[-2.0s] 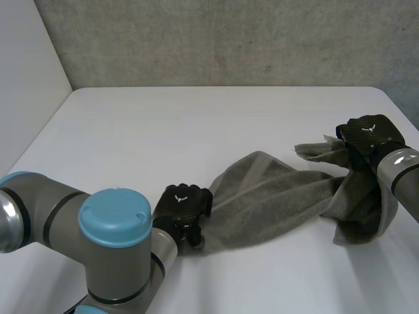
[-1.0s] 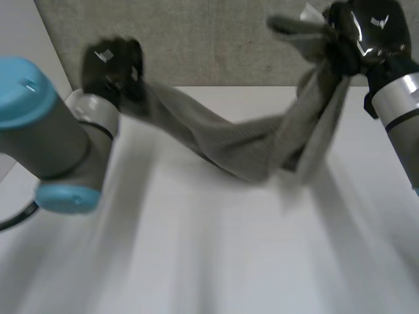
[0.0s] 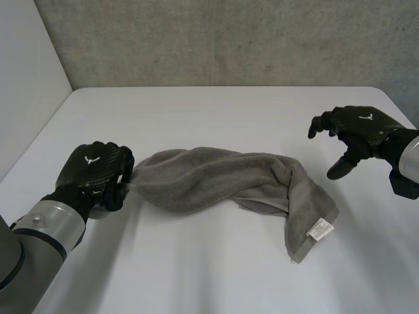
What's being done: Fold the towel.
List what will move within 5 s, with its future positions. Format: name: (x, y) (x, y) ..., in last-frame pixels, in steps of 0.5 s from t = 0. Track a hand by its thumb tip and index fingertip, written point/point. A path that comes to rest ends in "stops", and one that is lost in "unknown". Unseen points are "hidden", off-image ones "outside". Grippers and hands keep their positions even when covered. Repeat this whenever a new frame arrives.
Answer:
grey towel: (232, 188) (219, 185) (203, 178) (198, 153) (196, 123) (221, 158) (223, 75) (209, 142) (196, 168) (190, 169) (190, 169)
left five-fingered robot hand: (120, 198)/(126, 182) (109, 186)/(114, 170) (94, 169)/(100, 153) (83, 130)/(88, 114) (73, 86)/(77, 71) (76, 107)/(83, 92) (60, 44)/(66, 27) (84, 121)/(89, 108) (67, 137)/(71, 125) (57, 130)/(61, 118) (62, 132)/(65, 120)
right five-fingered robot hand: (330, 175)/(310, 136) (291, 205)/(271, 173) (287, 212)/(272, 184) (295, 165)/(281, 141) (304, 106)/(290, 87) (317, 108)/(299, 89) (340, 28)/(325, 18) (295, 161)/(272, 139) (284, 212)/(260, 182) (300, 198)/(282, 169) (299, 198)/(283, 170)

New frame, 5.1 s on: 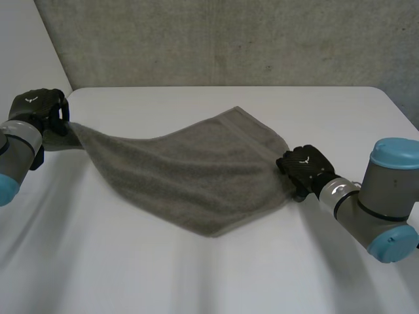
grey towel: (190, 169) (187, 167) (187, 165) (202, 156) (227, 143) (201, 101) (193, 165) (202, 190) (222, 222) (238, 230) (241, 232)
left five-fingered robot hand: (64, 133)/(67, 120) (65, 135)/(68, 123) (65, 136)/(68, 123) (71, 123)/(75, 110) (81, 102)/(85, 89) (71, 81)/(76, 66) (77, 136)/(85, 124) (65, 145)/(76, 133) (80, 157)/(93, 146) (97, 160)/(107, 148) (102, 162)/(112, 151)
right five-fingered robot hand: (297, 199)/(282, 171) (299, 189)/(285, 167) (295, 180)/(288, 155) (304, 146)/(298, 120) (324, 100)/(310, 79) (321, 86)/(305, 57) (316, 174)/(293, 150) (346, 203)/(316, 176) (345, 219)/(312, 189) (299, 195)/(274, 162) (284, 188)/(268, 160)

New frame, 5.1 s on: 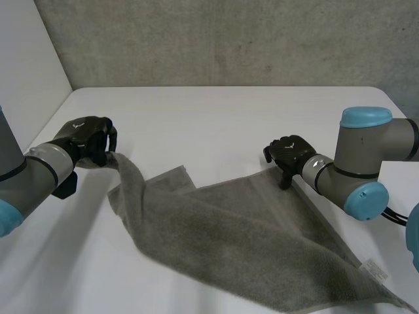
grey towel: (241, 232) (241, 232) (241, 232) (241, 232) (241, 232) (241, 232) (239, 228) (226, 205) (213, 182) (204, 165) (207, 170)
left five-fingered robot hand: (102, 163)/(112, 151) (103, 164)/(113, 152) (103, 165)/(113, 153) (103, 166)/(113, 154) (103, 166)/(113, 154) (103, 166)/(113, 154) (102, 169)/(112, 156) (97, 180)/(107, 167) (92, 192)/(102, 177) (88, 202)/(98, 186) (87, 205)/(96, 189)
right five-fingered robot hand: (283, 187)/(268, 161) (282, 187)/(271, 165) (284, 173)/(272, 154) (282, 178)/(271, 160) (280, 182)/(270, 166) (281, 182)/(270, 169) (284, 183)/(272, 172) (298, 189)/(283, 175) (311, 195)/(294, 178) (323, 203)/(304, 182) (328, 215)/(311, 193)

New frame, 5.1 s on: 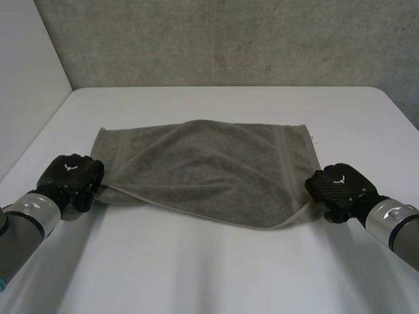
grey towel: (208, 171) (208, 171) (207, 167) (206, 166) (206, 162) (209, 173) (214, 183) (215, 174) (215, 176) stops
left five-fingered robot hand: (86, 206)/(96, 189) (86, 206)/(96, 189) (84, 204)/(95, 187) (87, 205)/(98, 189) (77, 197)/(87, 181) (71, 186)/(83, 170) (82, 173)/(95, 158) (101, 158)/(108, 144) (97, 153)/(104, 122) (90, 147)/(100, 96) (97, 162)/(104, 104)
right five-fingered robot hand: (329, 217)/(313, 196) (321, 219)/(298, 191) (334, 208)/(314, 182) (346, 199)/(329, 176) (355, 187)/(342, 168) (363, 174)/(349, 160) (353, 159)/(339, 145) (324, 144)/(314, 126) (330, 141)/(316, 114) (340, 134)/(321, 95) (341, 191)/(320, 156)

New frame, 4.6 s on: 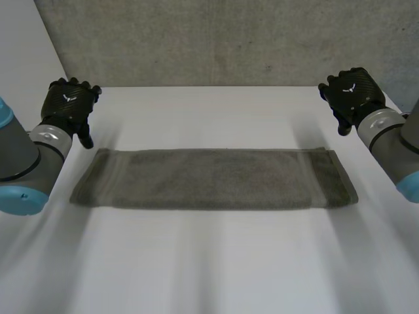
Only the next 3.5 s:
grey towel: (215, 179) (215, 179) (215, 179) (260, 185) (263, 188) (251, 189) (247, 188) (244, 188)
left five-fingered robot hand: (89, 146)/(99, 90) (99, 166)/(105, 108) (108, 177)/(115, 120) (108, 172)/(115, 114) (124, 174)/(133, 115) (146, 179)/(158, 120) (154, 183)/(168, 123) (155, 184)/(169, 124)
right five-fingered robot hand: (342, 133)/(322, 92) (340, 206)/(319, 173) (345, 205)/(329, 182) (352, 150)/(336, 125) (267, 170)/(247, 145) (274, 208)/(251, 180) (316, 202)/(292, 172) (313, 190)/(290, 160)

